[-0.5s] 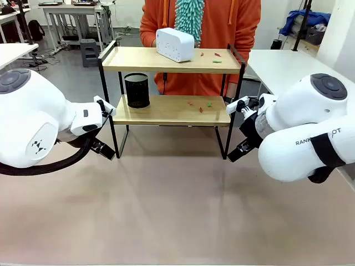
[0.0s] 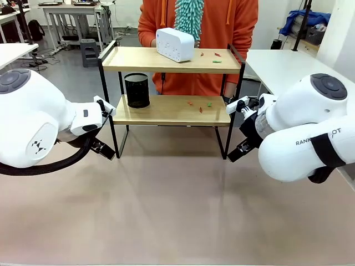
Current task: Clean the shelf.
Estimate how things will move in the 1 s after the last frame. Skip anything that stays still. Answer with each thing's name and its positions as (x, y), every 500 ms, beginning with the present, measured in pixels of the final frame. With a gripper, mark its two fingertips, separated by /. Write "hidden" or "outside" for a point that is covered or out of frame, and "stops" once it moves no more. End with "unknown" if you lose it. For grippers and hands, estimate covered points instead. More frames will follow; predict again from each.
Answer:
robot's left gripper: (111, 159)/(92, 147) (113, 159)/(94, 147) (88, 128)/(87, 124)
robot's right gripper: (247, 147)/(229, 160) (247, 148)/(229, 160) (281, 141)/(265, 136)

